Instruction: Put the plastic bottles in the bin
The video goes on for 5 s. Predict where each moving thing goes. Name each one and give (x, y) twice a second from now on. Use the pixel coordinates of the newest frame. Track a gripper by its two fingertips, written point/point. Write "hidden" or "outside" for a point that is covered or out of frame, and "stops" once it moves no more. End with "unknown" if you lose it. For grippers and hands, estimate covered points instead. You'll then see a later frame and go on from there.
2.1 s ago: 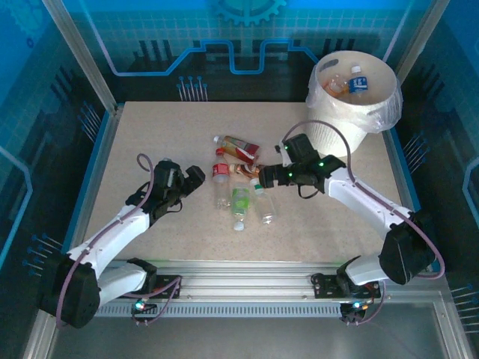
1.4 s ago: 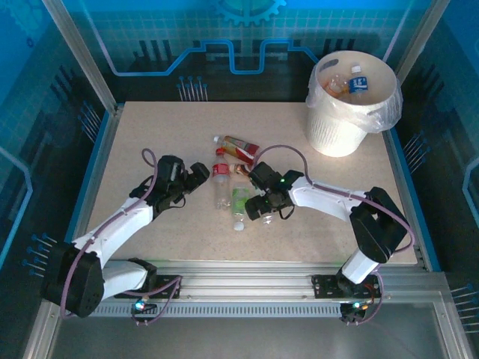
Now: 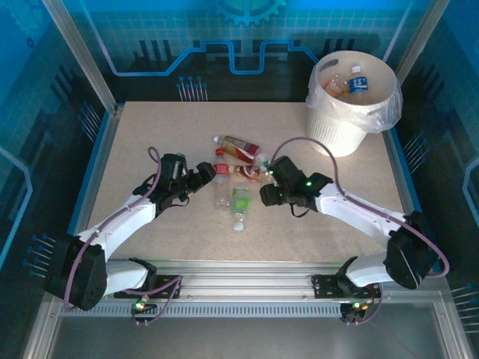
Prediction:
clear bottle with dark green neck label: (267, 182) (293, 126) (310, 100) (321, 94) (331, 88) (335, 85) stops
cola bottle with red cap: (221, 180) (221, 180) (221, 180) (221, 180) (221, 180) (221, 180) (221, 180) (221, 180) (220, 178) (224, 165) (237, 145)
robot's left gripper: (194, 186)/(212, 172) (197, 184)/(214, 170) (198, 185)/(216, 171) (198, 185)/(216, 171) (198, 185)/(216, 172) (201, 190)/(220, 178) (206, 193)/(228, 184) (211, 194)/(230, 189) (211, 198)/(226, 194) (213, 190)/(226, 187) (238, 170)/(249, 170)
robot's right gripper: (266, 194)/(280, 190) (282, 152)/(296, 153) (321, 81)/(333, 86) (339, 64)/(349, 74) (330, 63)/(348, 79) (330, 69)/(352, 83) (331, 95)/(355, 104) (324, 128)/(348, 132) (315, 132)/(337, 135) (304, 137)/(326, 139) (272, 148)/(291, 141)

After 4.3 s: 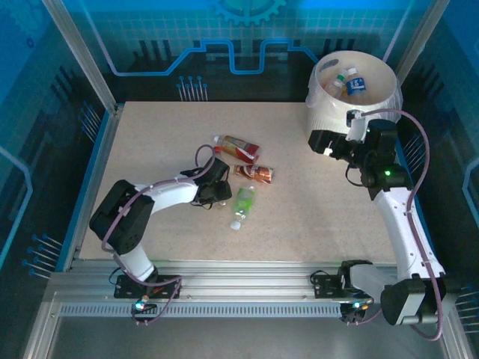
cola bottle with red cap: (220, 177) (229, 147) (249, 140) (257, 138) (259, 136) (271, 136) (330, 87) hidden hidden hidden hidden
robot's left gripper: (211, 197)/(225, 193) (225, 175)/(237, 173) (252, 167)/(259, 170) (257, 168)/(262, 171) (255, 170)/(264, 174) (246, 169)/(260, 173) (240, 168)/(257, 171) (237, 170)/(253, 171) (233, 171)/(251, 171) stops
robot's right gripper: (312, 134)/(334, 138) (287, 142)/(308, 139) (254, 151)/(271, 144) (244, 139)/(255, 137) (246, 140)/(255, 137) (259, 131)/(270, 128) (319, 81)/(334, 83) (358, 47)/(373, 54) (350, 61)/(364, 65) (333, 79)/(353, 84) (338, 76)/(364, 86)

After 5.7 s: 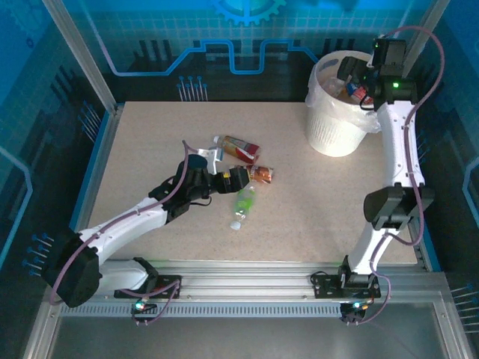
brown coffee bottle: (252, 173) (252, 173) (252, 173) (252, 173) (252, 175) (255, 164) (260, 142) (314, 90) (348, 62) (347, 60) (333, 66)
robot's left gripper: (228, 176)/(248, 174) (223, 179)/(244, 177) (211, 184)/(234, 178) (205, 197)/(227, 189) (208, 201)/(228, 191) (212, 198)/(232, 188) (211, 195)/(233, 186) (211, 194)/(233, 186) (212, 196)/(235, 192) (217, 198)/(241, 197) (220, 198)/(245, 199)
robot's right gripper: (346, 68)/(375, 78) (302, 106)/(330, 103) (261, 164)/(271, 140) (263, 182)/(263, 161) (262, 184)/(261, 169) (265, 185)/(265, 174) (265, 159)/(270, 148) (307, 101)/(317, 98) (347, 69)/(358, 74) (335, 61)/(351, 76) (335, 66)/(356, 81)

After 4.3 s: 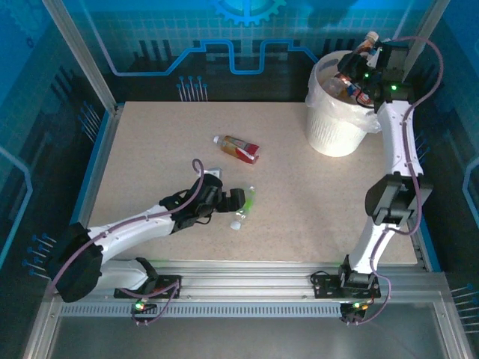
brown coffee bottle: (356, 58) (335, 62) (332, 73) stops
bottle with lime green label: (243, 206) (243, 206) (243, 206) (243, 206) (244, 205) (252, 189) (259, 174) (263, 166) (266, 159) (286, 135) (335, 95)
robot's left gripper: (216, 197)/(240, 195) (218, 197)/(242, 197) (222, 199)/(247, 201) (230, 206)/(253, 212) (237, 207)/(249, 211) (242, 188)/(255, 193) (253, 171)/(266, 179) (259, 163)/(272, 171) (259, 160)/(272, 168) (243, 154)/(269, 166) (213, 160)/(240, 161)
robot's right gripper: (342, 64)/(355, 74) (333, 64)/(352, 79) (335, 67)/(360, 79) (324, 79)/(351, 87) (331, 92)/(360, 99) (313, 127)/(337, 133) (280, 138)/(299, 137) (263, 149)/(277, 148) (261, 151)/(270, 150) (284, 124)/(294, 125) (336, 84)/(349, 88)

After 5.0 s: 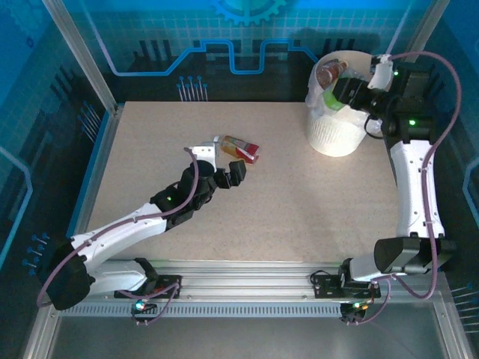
bottle with lime green label: (335, 95) (363, 77) (355, 86) (350, 91) (350, 91) hidden hidden (350, 91) (350, 91) (350, 91) hidden
tea bottle with red and gold label: (238, 148) (238, 148) (238, 148) (238, 148) (238, 148) (238, 148) (238, 148) (238, 149) (238, 145) (260, 114) (341, 63)
robot's left gripper: (213, 160)/(240, 161) (209, 167)/(235, 165) (205, 169)/(231, 165) (202, 172)/(227, 166) (197, 177)/(221, 168) (187, 181)/(209, 169) (184, 183)/(206, 170) (179, 188)/(200, 173) (179, 189)/(200, 174) (188, 186)/(208, 173) (192, 182)/(212, 170)
robot's right gripper: (335, 85)/(348, 89) (364, 65)/(378, 72) (348, 66)/(370, 78) (350, 69)/(374, 82) (335, 75)/(361, 84) (277, 118)/(301, 110) (238, 161)/(250, 141) (236, 159)/(245, 139) (239, 160)/(246, 148) (256, 124)/(269, 112) (329, 81)/(349, 79)

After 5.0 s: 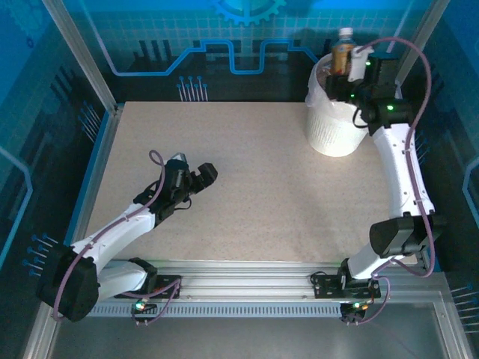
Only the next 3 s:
tea bottle with red and gold label: (341, 63) (378, 68) (375, 87) stops
robot's left gripper: (192, 183)/(212, 170) (192, 185)/(212, 173) (192, 186)/(212, 174) (167, 177)/(191, 166) (128, 183)/(154, 172) (141, 176)/(166, 169) (153, 168)/(178, 166)
robot's right gripper: (331, 80)/(351, 79) (368, 76)/(387, 82) (363, 77)/(393, 87) (364, 104)/(395, 114) (333, 169)/(358, 176) (311, 168)/(335, 167) (308, 171)/(332, 167)

